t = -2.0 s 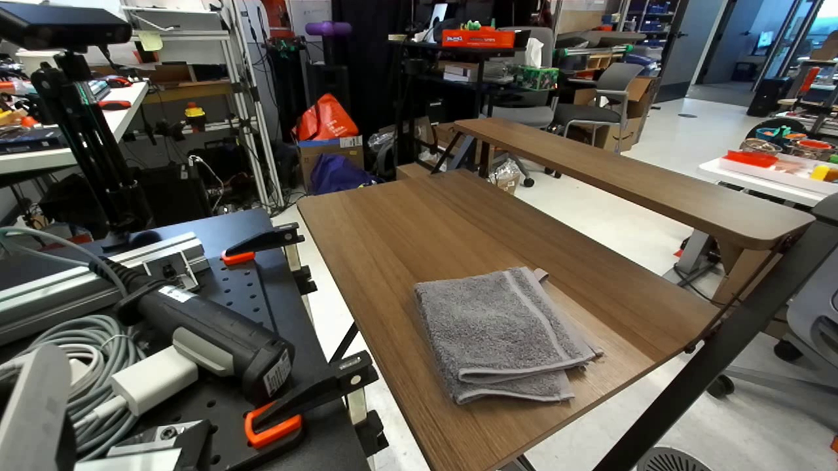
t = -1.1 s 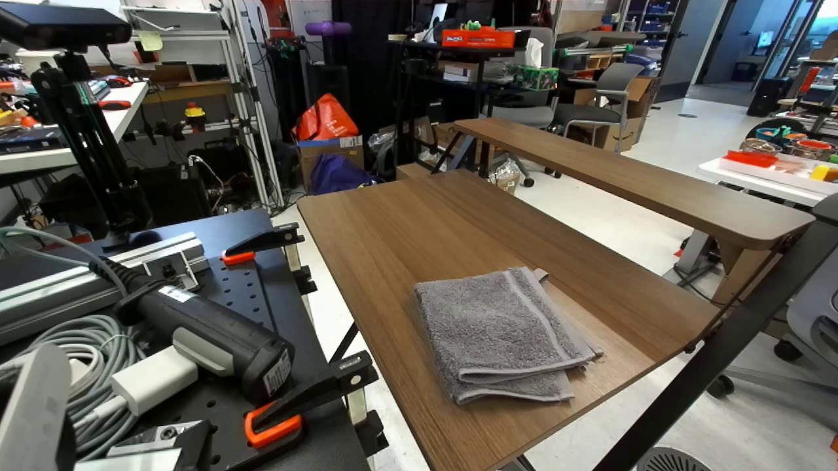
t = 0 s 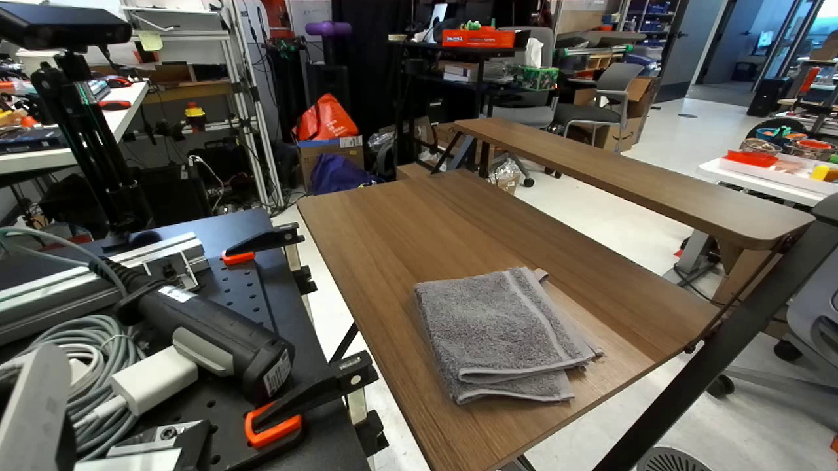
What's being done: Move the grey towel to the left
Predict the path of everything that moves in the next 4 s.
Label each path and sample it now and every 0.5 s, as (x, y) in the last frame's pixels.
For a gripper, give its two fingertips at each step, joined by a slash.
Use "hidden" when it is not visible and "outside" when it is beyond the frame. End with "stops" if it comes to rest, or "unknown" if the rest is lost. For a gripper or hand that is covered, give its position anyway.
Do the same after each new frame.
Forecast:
grey folded towel: (500, 334) (500, 334) (500, 334) (500, 334) (500, 333) (500, 324) (478, 281) (451, 248) (442, 238)
gripper: outside outside (489, 99)/(437, 78) (498, 295)/(462, 237) (496, 352)/(469, 296) (501, 353)/(478, 305) (485, 301)/(461, 268) (459, 262)/(434, 241) (453, 232)/(426, 216)

